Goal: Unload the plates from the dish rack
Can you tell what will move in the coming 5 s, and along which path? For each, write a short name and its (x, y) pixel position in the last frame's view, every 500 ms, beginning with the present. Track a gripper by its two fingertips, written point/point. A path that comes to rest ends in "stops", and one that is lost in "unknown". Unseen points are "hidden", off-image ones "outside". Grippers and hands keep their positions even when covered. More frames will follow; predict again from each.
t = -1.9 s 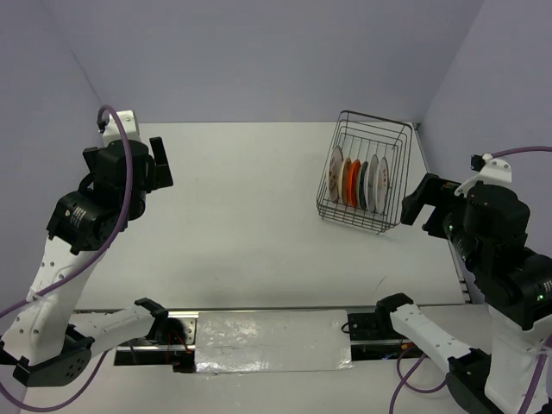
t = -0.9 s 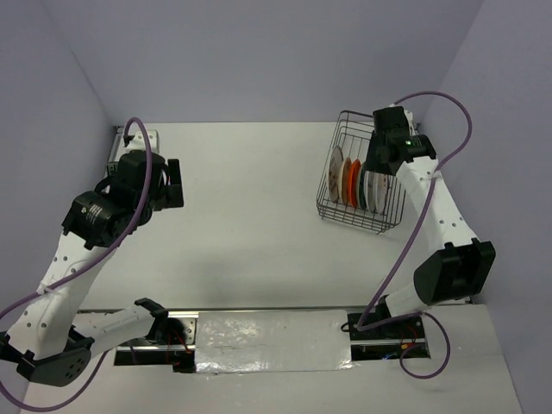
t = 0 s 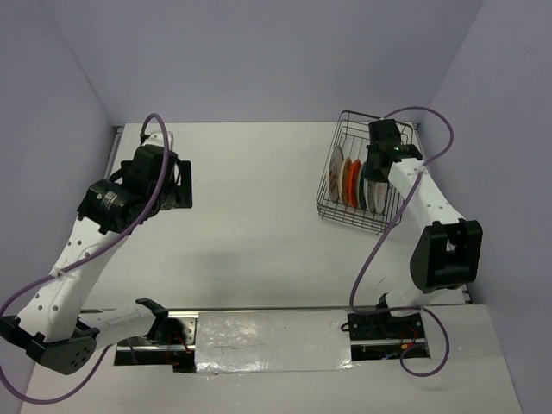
white plate with orange sunburst: (382, 185) hidden (285, 178) (264, 172) (249, 172) (239, 170) stops
white plate with dark line pattern: (373, 183) (373, 183) (373, 183) (373, 183) (373, 183) (373, 183) (373, 183) (373, 183) (347, 183) (310, 184) (272, 182)
robot's left gripper: (148, 193)/(184, 193) (174, 157)/(210, 152) (229, 159)/(253, 145) (250, 176)/(250, 176) (233, 171)/(234, 170) (216, 178)/(235, 164) (177, 183)/(202, 170) (166, 203)/(194, 193) (163, 185)/(193, 176) (206, 168)/(226, 153) (221, 194)/(236, 177)
robot's right gripper: (375, 179)/(377, 179) (378, 144)/(379, 143) (291, 199)/(292, 197) (261, 210)/(265, 188) (315, 162)/(351, 149) (343, 164)/(375, 172) (360, 165)/(378, 169) (366, 169)/(370, 170) (369, 153)/(369, 153) (295, 182)/(295, 182) (265, 206)/(265, 205)

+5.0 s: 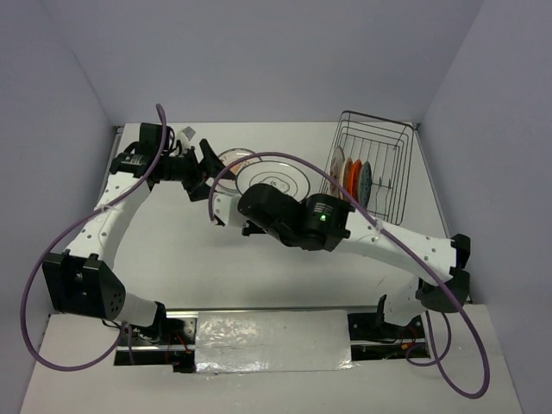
white plate with dark line pattern: (273, 182) (269, 186) (258, 191) (247, 190) (239, 175) (233, 164) (235, 166) stops
white plate with red characters: (336, 174) (336, 174) (336, 174) (336, 174) (336, 174) (336, 174) (336, 174) (336, 174) (335, 174) (332, 170) (329, 150)
robot's left gripper: (221, 194)/(236, 177) (213, 201)/(230, 184) (211, 193)/(228, 177) (224, 186)/(224, 186) (209, 160)/(209, 160) (212, 163)/(219, 155) (204, 182)/(224, 166) (179, 194)/(204, 182) (178, 212)/(204, 202) (177, 211)/(204, 201) (180, 174)/(206, 161)
robot's right gripper: (265, 206)/(265, 205) (255, 203)/(255, 203) (249, 214)/(249, 214) (234, 209)/(234, 208) (270, 193)/(298, 168) (321, 184)/(357, 170) (293, 162)/(327, 161) (317, 162)/(338, 163) (327, 161)/(333, 162) (328, 163)/(328, 163) (316, 141)/(316, 141)

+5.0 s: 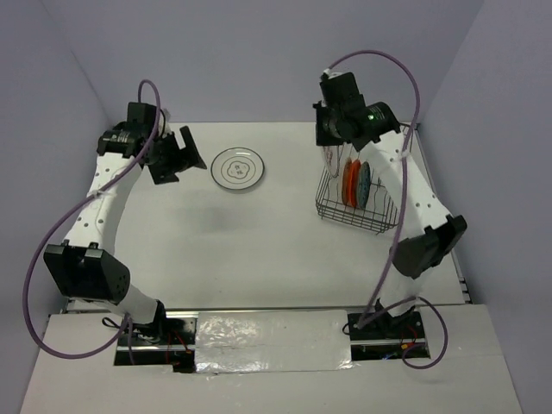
white plate with red characters: (330, 148) (280, 198) (251, 181) (241, 174) (236, 169) stops
teal patterned plate: (363, 185) (363, 185) (363, 185) hidden hidden (363, 185) (363, 185) (363, 185) (363, 185) (354, 158) hidden
robot's left gripper: (179, 178)/(205, 166) (213, 167)/(229, 147) (223, 187)/(233, 175) (218, 167)/(218, 167) (219, 164)/(224, 160) (209, 195)/(230, 182) (200, 187)/(223, 176) (188, 185)/(214, 176) (186, 200)/(212, 192) (185, 194)/(212, 186) (151, 192)/(176, 173)
robot's right gripper: (319, 140)/(319, 140) (276, 216)/(276, 216) (245, 198)/(245, 198) (264, 205)/(284, 175) (314, 190)/(348, 172) (325, 191)/(358, 195) (337, 182)/(367, 189) (356, 173)/(369, 176) (360, 175)/(363, 176) (362, 156)/(363, 157) (266, 193)/(266, 192)

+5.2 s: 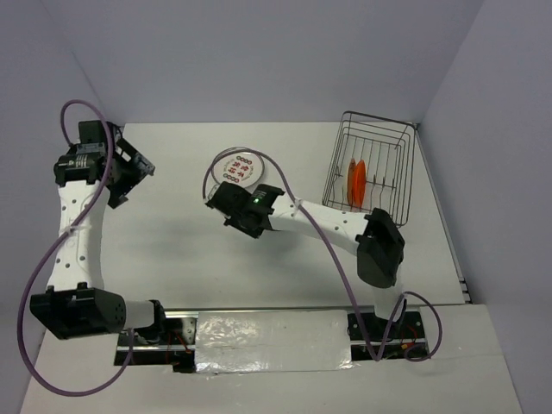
orange plate: (359, 184) (359, 184) (359, 184) (359, 184) (359, 184) (370, 157) (282, 169) (262, 232) stops
robot's left gripper: (127, 197)/(150, 174) (130, 209)/(154, 187) (184, 205)/(212, 196) (193, 208)/(221, 201) (193, 210)/(221, 204) (192, 212)/(220, 206) (153, 214)/(179, 197) (127, 240)/(151, 219) (137, 235)/(162, 216) (175, 203)/(204, 195) (185, 205)/(214, 200)
robot's right gripper: (257, 226)/(258, 225) (239, 242)/(254, 220) (352, 163)/(369, 168) (357, 176)/(369, 180) (355, 177)/(358, 178) (362, 147)/(363, 148) (266, 188)/(267, 187) (251, 242)/(253, 240) (242, 231)/(264, 210) (344, 158)/(365, 165) (345, 172)/(353, 174)

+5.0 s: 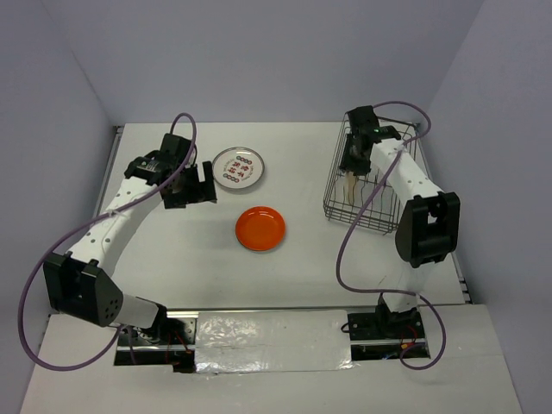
cream plate with dark patch: (352, 182) (355, 168) (309, 189) (269, 221) (265, 227) (264, 228) stops
robot's left gripper: (185, 205)/(214, 200) (183, 209)/(213, 203) (156, 212)/(185, 199) (130, 238)/(153, 217) (136, 236)/(161, 218) (157, 218)/(185, 206) (154, 217)/(183, 207) (154, 218)/(183, 208) (140, 191)/(171, 180) (106, 195)/(142, 181) (109, 214)/(144, 200)
robot's right gripper: (344, 171)/(354, 174) (349, 164)/(351, 165) (278, 189)/(279, 188) (254, 238)/(258, 233) (230, 233)/(253, 211) (277, 221)/(305, 216) (271, 235)/(291, 235) (261, 231)/(280, 231) (282, 183)/(314, 182) (393, 193)/(429, 203) (409, 209)/(445, 219)

